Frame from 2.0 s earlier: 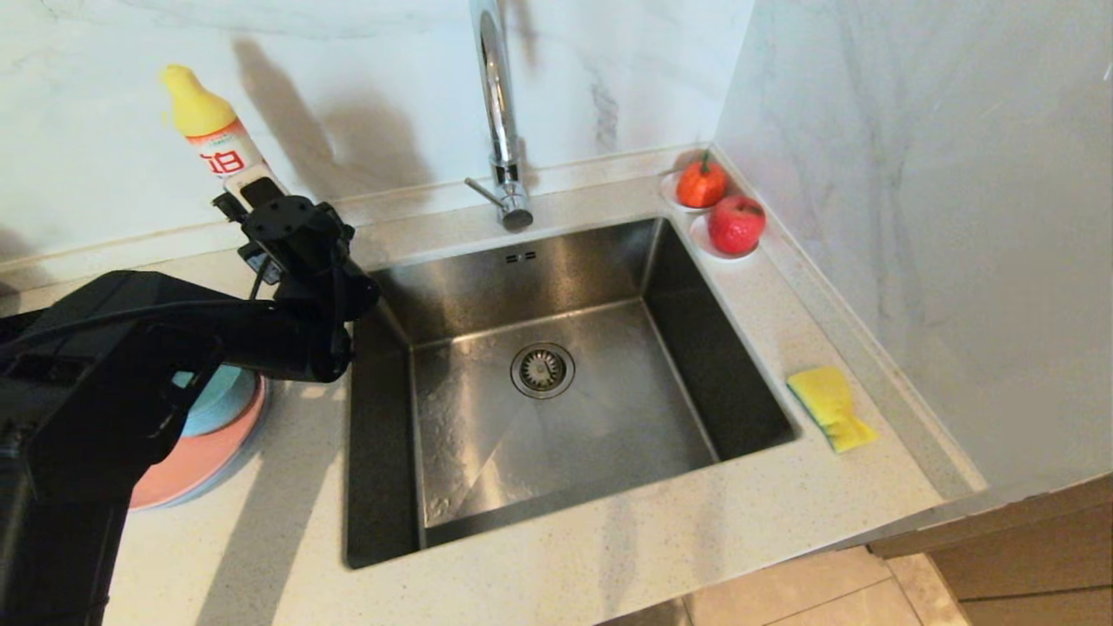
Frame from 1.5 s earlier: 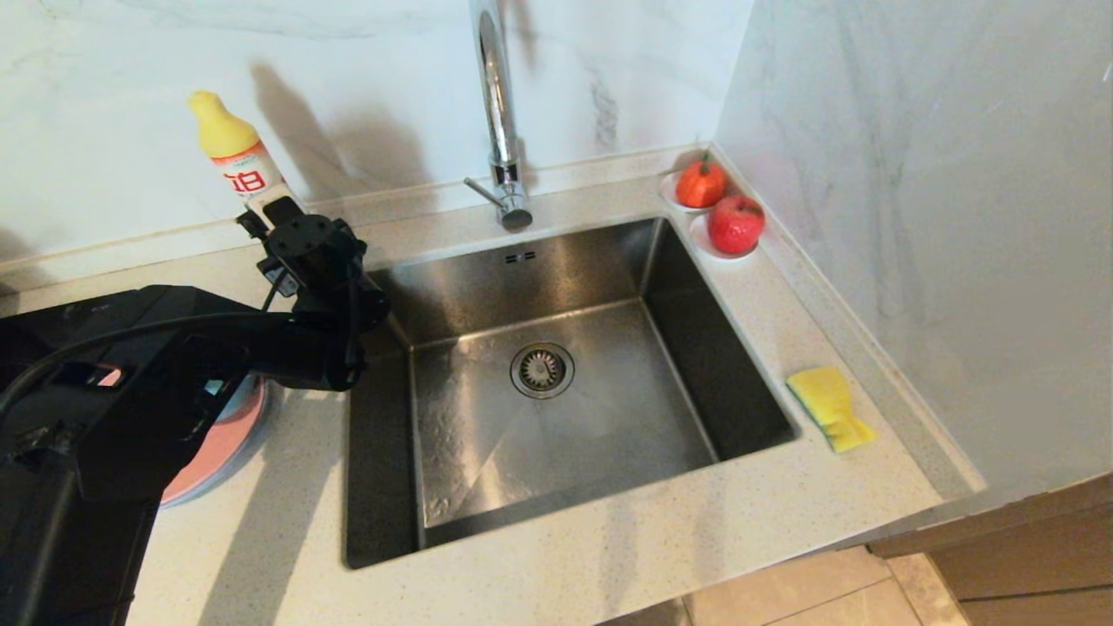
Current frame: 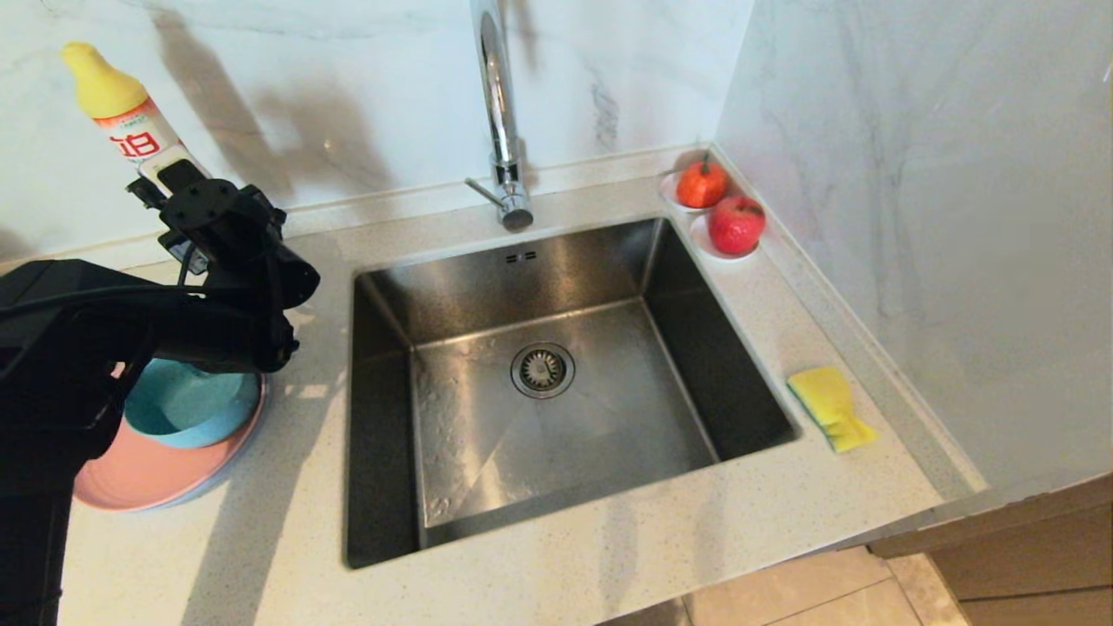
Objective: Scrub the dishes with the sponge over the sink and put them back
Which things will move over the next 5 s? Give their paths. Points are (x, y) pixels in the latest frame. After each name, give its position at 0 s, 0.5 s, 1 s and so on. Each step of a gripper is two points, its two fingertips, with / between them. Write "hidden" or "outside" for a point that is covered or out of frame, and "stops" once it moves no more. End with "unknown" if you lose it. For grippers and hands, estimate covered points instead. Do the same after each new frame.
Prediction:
yellow dish soap bottle: (153, 156) (228, 161) (264, 177) (270, 186) (268, 197) (256, 197) (242, 197) (233, 193) stops
robot's left gripper: (179, 209)/(218, 188) (254, 209)/(289, 190) (280, 223)/(314, 205) (281, 230)/(314, 212) (276, 241)/(309, 223) (269, 242)/(301, 225) (254, 238)/(287, 220) (244, 235)/(277, 217) (246, 240)/(279, 222) (237, 245)/(288, 217) (217, 229)/(281, 193)

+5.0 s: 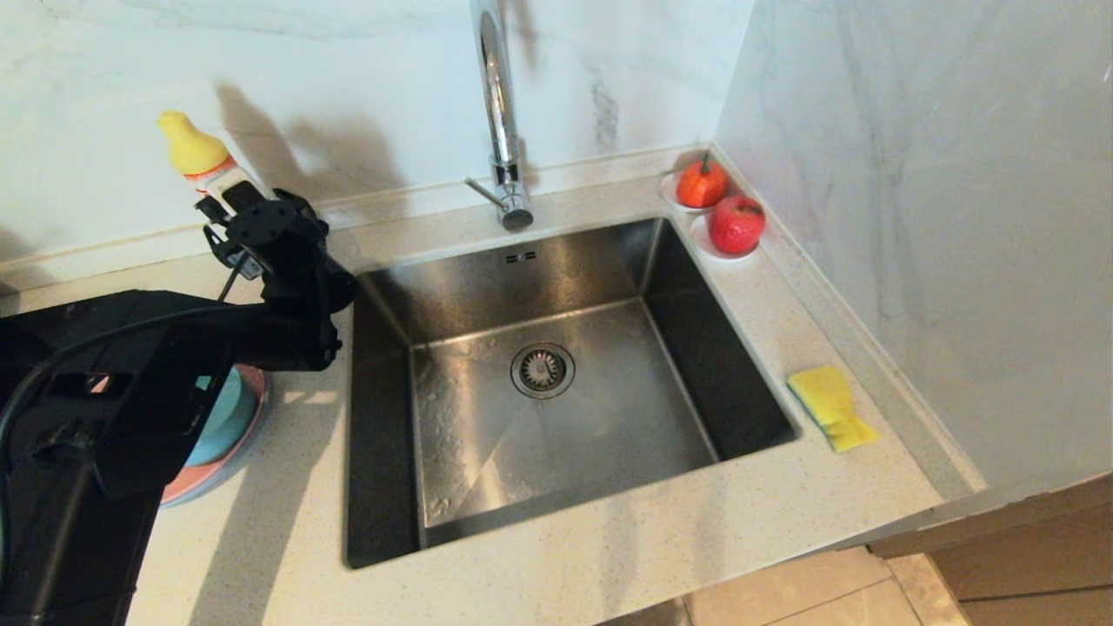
robot's left gripper: (217, 229)/(281, 193) (175, 175)/(253, 133) (84, 80)/(180, 23) outside outside (100, 170)/(102, 170) (214, 389)/(215, 389) (301, 327)/(302, 326) (379, 258)/(379, 258) (423, 243)/(423, 242) (436, 238)/(436, 237)

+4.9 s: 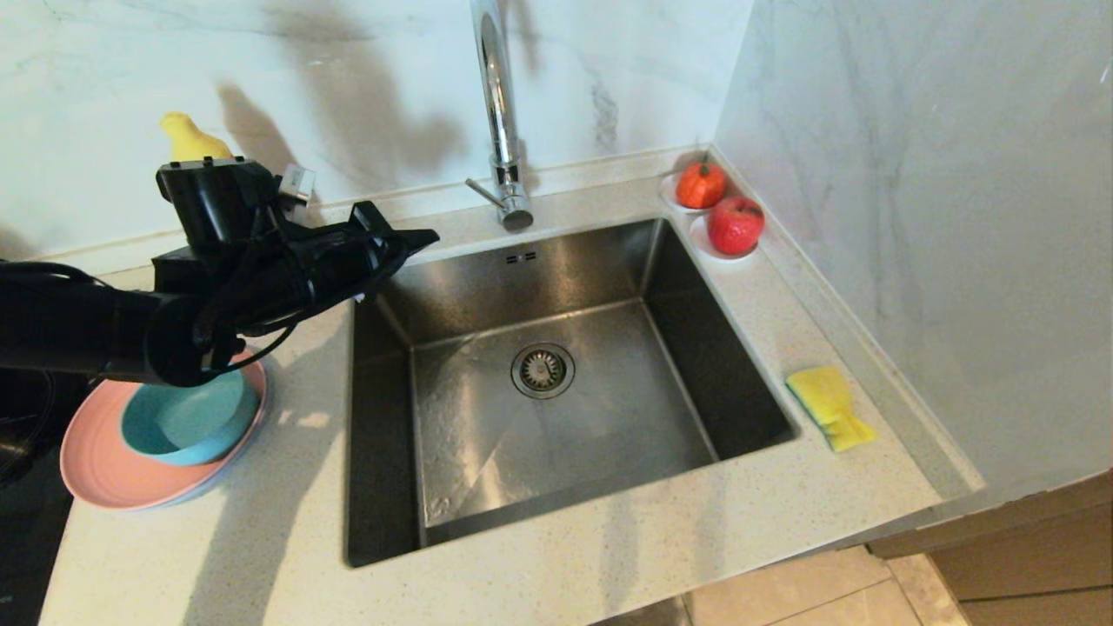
robot's left gripper: (434, 237)/(435, 236) (441, 226)/(442, 226) (446, 214)/(447, 213) (454, 202)/(454, 202) (460, 194)/(460, 193) (460, 183)/(461, 183) (466, 179)/(466, 178) (471, 184)/(471, 183) (482, 201)/(482, 200) (471, 193)/(471, 193) (441, 143)/(441, 142)

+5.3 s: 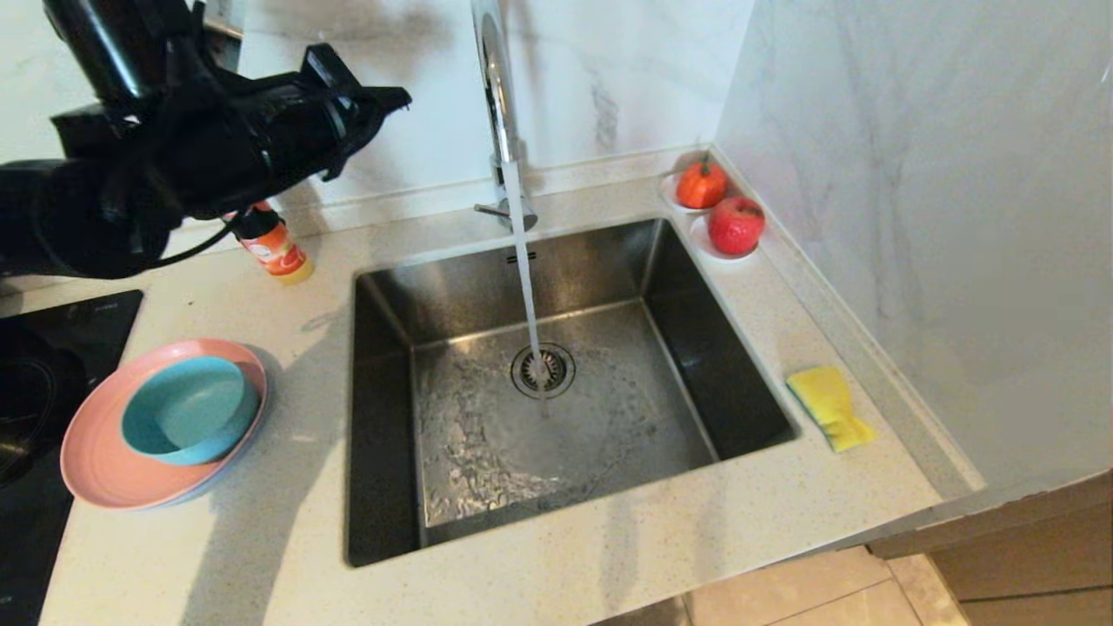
robot's left gripper: (406, 97)/(407, 97) outside outside outside outside outside stops
robot's right gripper: outside outside outside outside outside outside outside outside outside outside (1071, 423)/(1073, 423)

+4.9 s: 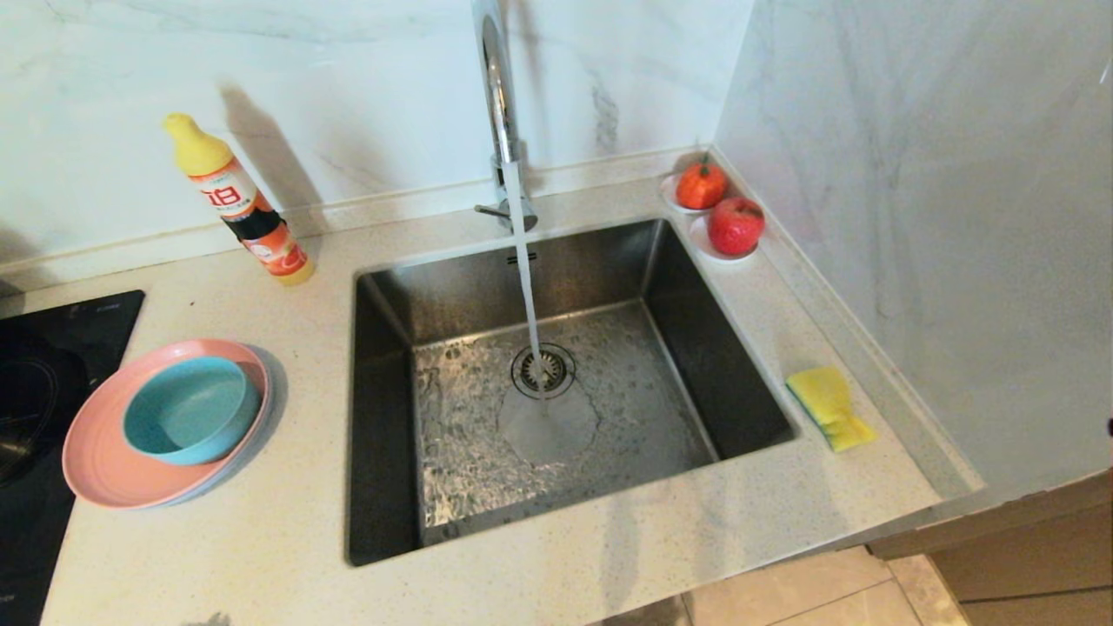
robot's right gripper: outside (978, 454)/(980, 453) (905, 486)/(953, 469) (855, 488)/(918, 464) (826, 482)/(893, 458) (825, 469)/(890, 438) (829, 456)/(893, 422) (828, 458)/(888, 419) (823, 461)/(883, 421) (818, 461)/(877, 420) (826, 444)/(860, 419)

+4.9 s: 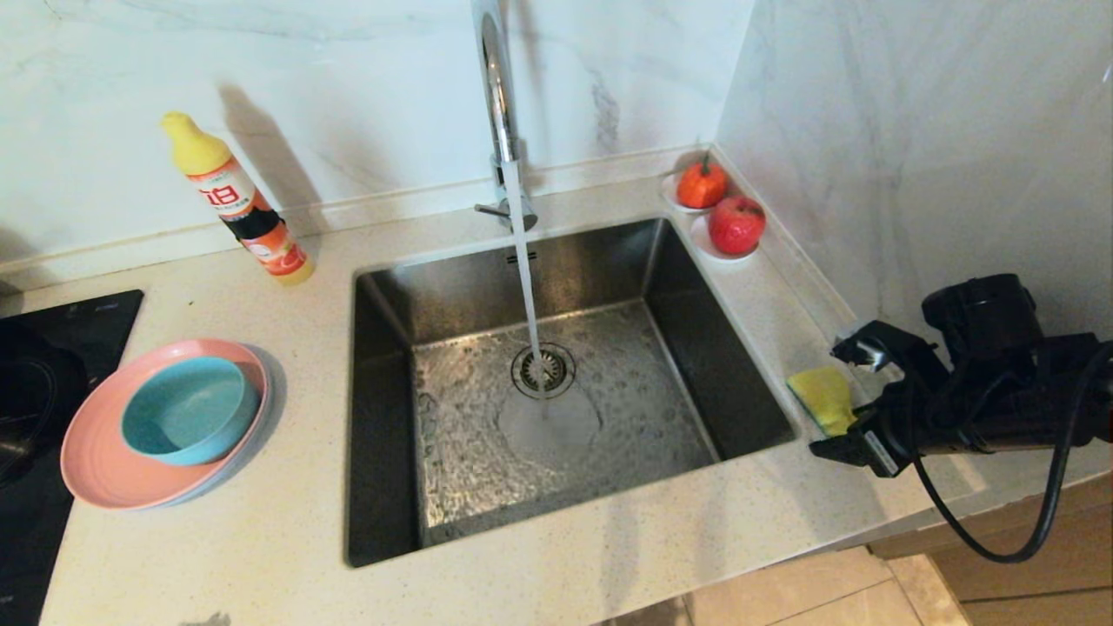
yellow and green sponge: (830, 407) (828, 410) (838, 399) (839, 394) (806, 432) (773, 476) (736, 506) (704, 535) (695, 534) (693, 526) (693, 518)
robot's left gripper: outside outside outside outside outside outside outside outside outside outside outside/(34, 332)
robot's right gripper: (821, 448)/(865, 417) (844, 434)/(845, 433) (859, 424)/(861, 422) (859, 420)/(861, 419) (826, 462)/(828, 460) (797, 525)/(799, 524) (756, 554)/(758, 552) (721, 573)/(723, 572) (712, 574)/(713, 572) (710, 559)/(712, 557) (712, 552)/(714, 551)

